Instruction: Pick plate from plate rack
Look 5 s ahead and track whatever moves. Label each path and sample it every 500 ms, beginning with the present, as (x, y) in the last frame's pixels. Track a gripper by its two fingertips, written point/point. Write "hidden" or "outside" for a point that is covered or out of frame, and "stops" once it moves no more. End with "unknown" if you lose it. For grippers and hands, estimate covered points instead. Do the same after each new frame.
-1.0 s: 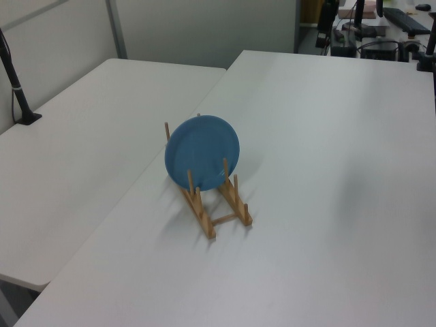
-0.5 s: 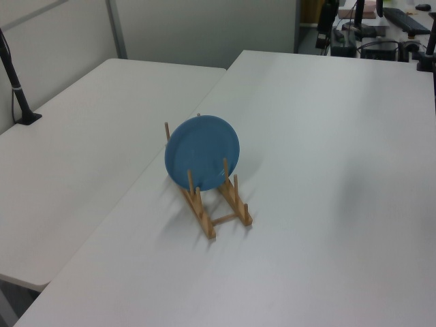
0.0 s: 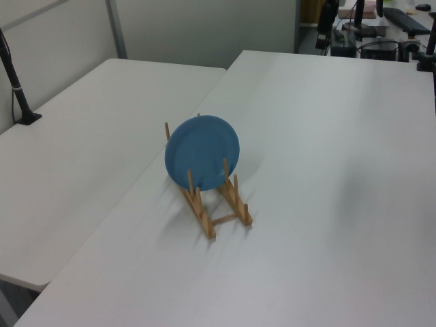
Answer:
blue plate: (202, 153) (202, 153) (202, 153) (202, 153) (202, 153) (202, 153) (202, 153) (195, 147) (183, 128) (193, 104) (250, 96)
gripper: (325, 38)/(319, 49) (325, 39)/(319, 50) (311, 41)/(311, 54) (272, 44)/(268, 61) (244, 87)/(232, 110) (228, 107)/(214, 128) (217, 117)/(209, 128) (212, 115)/(209, 119) (210, 102)/(209, 104) (221, 80)/(220, 81) (267, 67)/(266, 69)

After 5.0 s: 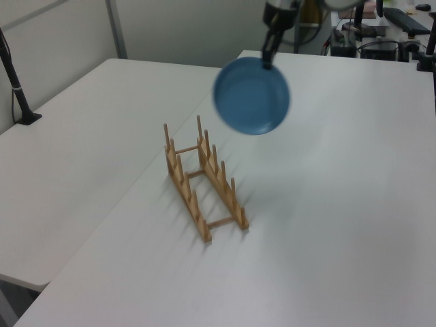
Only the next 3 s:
blue plate: (251, 95) (302, 103) (317, 141) (315, 148) stops
gripper: (268, 67)/(267, 69) (306, 74)/(306, 75) (319, 118)/(319, 119) (319, 122)/(318, 125) (316, 100)/(310, 113) (327, 58)/(315, 70) (343, 38)/(330, 50)

